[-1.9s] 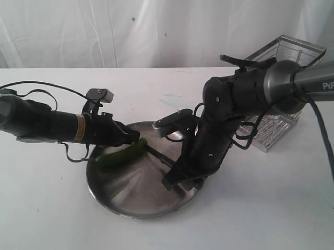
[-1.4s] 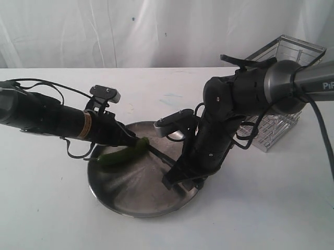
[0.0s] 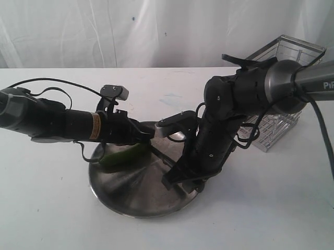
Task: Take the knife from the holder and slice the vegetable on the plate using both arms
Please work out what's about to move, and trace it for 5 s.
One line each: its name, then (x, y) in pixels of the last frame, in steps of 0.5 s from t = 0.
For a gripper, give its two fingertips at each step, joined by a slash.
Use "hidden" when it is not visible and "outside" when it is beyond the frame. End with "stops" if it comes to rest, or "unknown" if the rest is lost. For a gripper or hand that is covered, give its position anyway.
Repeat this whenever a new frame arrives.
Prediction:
black knife: (167, 160) (169, 164) (171, 167) (171, 169) (171, 169) (171, 169) (172, 171) (178, 178) (182, 177) (185, 165) (186, 159)
green cucumber: (125, 157) (125, 159) (126, 162) (127, 162) (128, 161) (128, 161) (128, 162) (126, 163) stops
round steel plate: (149, 169) (150, 171) (152, 173) stops
cucumber slice: hidden hidden hidden hidden hidden hidden hidden hidden (162, 156) (165, 143) (166, 145)
robot's left gripper: (155, 134)/(156, 134) (158, 145)/(160, 145) (166, 153)/(167, 153) (160, 147)/(161, 147) (143, 132)/(144, 132) (145, 137)/(146, 136) (147, 142)/(148, 142) (149, 146)/(150, 146) (151, 124)/(152, 124) (152, 120)/(153, 120) (168, 142)/(169, 142)
robot's right gripper: (185, 192)/(192, 187) (184, 192)/(191, 188) (189, 203)/(197, 198) (191, 208)/(199, 204) (191, 209)/(199, 204) (191, 208)/(199, 204) (191, 208)/(199, 203) (206, 228)/(214, 223) (206, 226)/(214, 221) (206, 199)/(215, 194) (208, 201)/(217, 196)

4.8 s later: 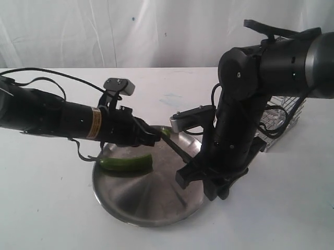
black knife: (186, 157) (185, 161) (180, 164) (159, 174) (158, 174) (156, 175) (155, 172) (154, 173) (156, 181) stops
cucumber slice: (165, 133) (167, 157) (167, 157) (166, 156) hidden hidden hidden hidden hidden hidden hidden
robot's left gripper: (162, 137)/(163, 137) (168, 138)/(170, 138) (161, 113)/(162, 113) (122, 104)/(123, 105) (123, 103)/(124, 104) (123, 103)/(124, 104) (124, 115)/(125, 115) (127, 114)/(128, 114) (133, 115)/(134, 115) (144, 130)/(145, 131) (152, 142)/(154, 143)
robot's right gripper: (207, 198)/(216, 194) (208, 201)/(216, 196) (205, 203)/(215, 199) (167, 218)/(178, 215) (155, 218)/(166, 216) (164, 224)/(175, 222) (158, 220)/(169, 218) (156, 224)/(167, 222) (158, 230)/(168, 229) stops

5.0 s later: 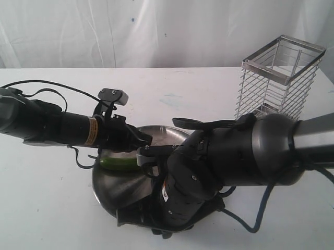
black knife: (156, 181) (159, 186) (163, 190) (165, 192) (165, 192) (172, 201) (178, 197) (179, 178) (179, 161) (181, 149) (180, 160)
green cucumber: (126, 164) (125, 168) (128, 172) (133, 172) (133, 172) (137, 172) stops
robot's left gripper: (152, 142)/(154, 143) (147, 152)/(149, 152) (145, 153)/(147, 153) (154, 146)/(155, 146) (155, 153)/(156, 153) (160, 161)/(162, 162) (163, 157)/(164, 157) (137, 106)/(138, 107) (81, 95)/(83, 96) (81, 110)/(83, 110) (82, 108)/(84, 108)
robot's right gripper: (157, 230)/(168, 228) (159, 232)/(169, 230) (175, 239)/(186, 236) (175, 239)/(186, 236) (175, 239)/(186, 235) (188, 249)/(199, 245) outside/(204, 245) (195, 216)/(205, 213) (200, 211)/(210, 208) (185, 188)/(194, 187) (183, 191)/(193, 190)

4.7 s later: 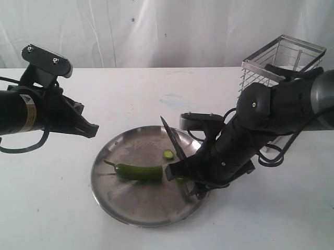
black knife: (181, 155) (180, 163) stops
robot's left gripper: (81, 110)/(83, 110) (82, 108)/(84, 108) (82, 108)/(84, 108) (86, 109)/(88, 110) (85, 109)/(87, 109) (85, 109)/(87, 110) (85, 109)/(87, 110) (85, 109)/(87, 109) (85, 109)/(87, 109) outside outside
robot's right gripper: (185, 194)/(194, 193) (182, 190)/(194, 188) (209, 127)/(210, 127) outside outside outside outside outside outside stops

